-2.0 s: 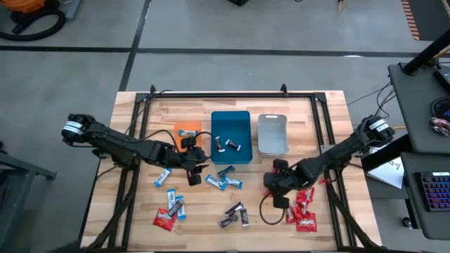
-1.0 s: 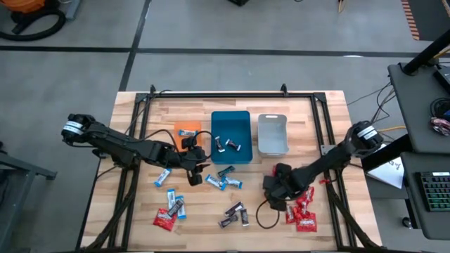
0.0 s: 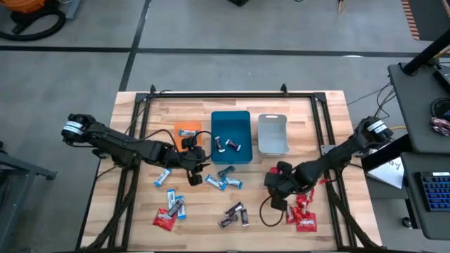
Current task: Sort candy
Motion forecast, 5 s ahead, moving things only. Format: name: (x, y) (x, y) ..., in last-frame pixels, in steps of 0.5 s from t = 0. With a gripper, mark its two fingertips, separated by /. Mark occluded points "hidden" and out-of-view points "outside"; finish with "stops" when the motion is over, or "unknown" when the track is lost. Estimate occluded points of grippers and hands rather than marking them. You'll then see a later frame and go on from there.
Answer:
red candy packet: (275, 187) (274, 166) (272, 140) (270, 132) stops
blue and white candy bar: (215, 182) (215, 182) (215, 182) (215, 182) (215, 182) (215, 182) (215, 182) (216, 183) (217, 182) (216, 180) (208, 167)
robot's left gripper: (208, 159)/(209, 163) (209, 159)/(209, 163) (209, 159)/(210, 163) (210, 160)/(210, 164) (209, 163)/(210, 168) (212, 175)/(210, 186) (214, 178)/(213, 189) (214, 177)/(213, 186) (214, 181)/(214, 182) (215, 185)/(215, 185) (196, 146)/(196, 147)
robot's right gripper: (272, 189)/(272, 188) (266, 162)/(267, 161) (270, 130)/(271, 129) (271, 132)/(273, 129) (271, 131)/(275, 127) (269, 136)/(274, 131) (268, 146)/(271, 140) stops

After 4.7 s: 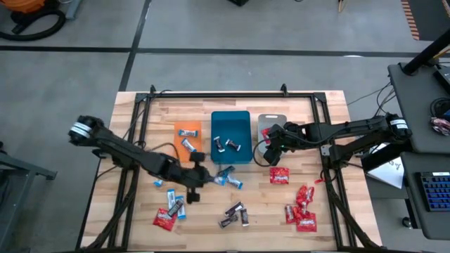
blue and white candy bar: (215, 179) (203, 159) (191, 139) stops
robot's left gripper: (212, 177)/(212, 178) (186, 136)/(187, 136) (183, 139)/(183, 139) (183, 139)/(185, 141) (189, 136)/(191, 140) (205, 151)/(206, 156) stops
robot's right gripper: (266, 147)/(270, 141) (266, 147)/(270, 141) (265, 146)/(269, 141) (265, 146)/(269, 141) (263, 152)/(266, 147) (278, 173)/(282, 169) (289, 181)/(291, 175) (282, 188)/(282, 179) (281, 186)/(281, 177) (280, 182)/(281, 174) (280, 180)/(280, 179)

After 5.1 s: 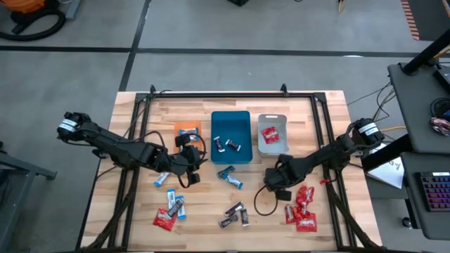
blue and white candy bar: (162, 176) (162, 176) (162, 176) (162, 176) (162, 176) (162, 176) (164, 177) (171, 171) (182, 161) (188, 152) (188, 145)
robot's left gripper: (206, 154)/(207, 158) (207, 154)/(208, 159) (196, 175)/(197, 180) (173, 176)/(175, 179) (164, 171)/(168, 175) (161, 172)/(167, 177) (162, 173)/(167, 178) (167, 180)/(168, 180) (187, 170)/(188, 171) (192, 146)/(192, 147) (191, 138)/(191, 139)
robot's right gripper: (280, 180)/(280, 180) (269, 172)/(269, 171) (271, 138)/(272, 137) (273, 131)/(276, 128) (269, 131)/(273, 126) (267, 131)/(271, 125) (267, 131)/(271, 125) (267, 131)/(271, 125) (266, 131)/(270, 125) (251, 157)/(250, 150) (248, 159)/(248, 153)

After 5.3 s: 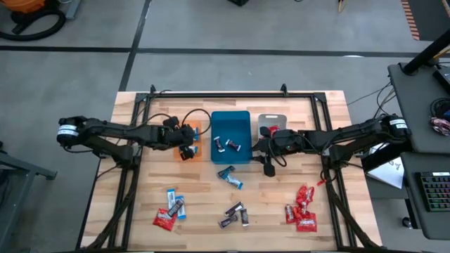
red candy packet: (304, 195) (304, 195) (304, 195) (304, 195) (304, 195) (304, 195) (304, 194) (303, 193) (288, 181) (281, 176) (281, 175)
robot's left gripper: (188, 136)/(189, 137) (191, 133)/(193, 137) (201, 143)/(202, 147) (204, 155)/(205, 160) stops
robot's right gripper: (247, 158)/(246, 152) (250, 159)/(250, 153) (271, 168)/(273, 163) (285, 180)/(289, 176) (302, 188)/(307, 185) (306, 192)/(311, 190) (307, 189)/(311, 187) (306, 187)/(306, 187) (296, 184)/(296, 184) (282, 172)/(282, 172) (285, 173)/(291, 169)

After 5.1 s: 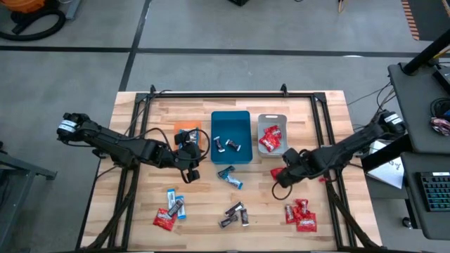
red candy packet: (281, 175) (279, 175) (278, 175) (268, 174) (266, 131) (269, 124) stops
robot's left gripper: (204, 152)/(205, 157) (204, 152)/(206, 157) (204, 152)/(206, 157) (204, 152)/(206, 157) (205, 152)/(206, 157) (205, 152)/(206, 157) (209, 157)/(210, 162) (214, 168)/(215, 172) (216, 175)/(216, 180) stops
robot's right gripper: (284, 173)/(291, 168) (280, 175)/(287, 170) (282, 172)/(282, 172) (271, 169)/(272, 168) (271, 129)/(271, 129) (275, 122)/(275, 122) (273, 122)/(276, 120) (268, 128)/(272, 125) (258, 166)/(259, 159) (245, 186)/(246, 177) (238, 186)/(240, 178)

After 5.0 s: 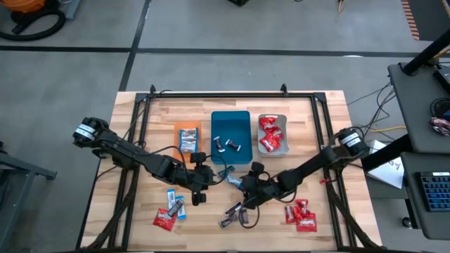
blue and white candy bar: (233, 181) (233, 181) (232, 183) (231, 185) (232, 183) (233, 181) (231, 178) (216, 161) (193, 138) hidden (188, 133)
robot's left gripper: (215, 176)/(215, 181) (216, 174)/(216, 178) (223, 176)/(223, 181) (222, 174)/(222, 184) (223, 172)/(223, 185) (229, 180)/(229, 181) (226, 178)/(226, 178) (212, 160)/(212, 160) (182, 137)/(182, 137) (181, 134)/(182, 137) (189, 142)/(191, 148)
robot's right gripper: (238, 186)/(240, 178) (236, 186)/(238, 179) (238, 184)/(238, 184) (237, 188)/(238, 187) (237, 185)/(237, 184) (236, 183)/(236, 182) (236, 179)/(237, 177) (235, 172)/(237, 164) (234, 170)/(237, 161) (234, 172)/(237, 163) (235, 174)/(238, 165)

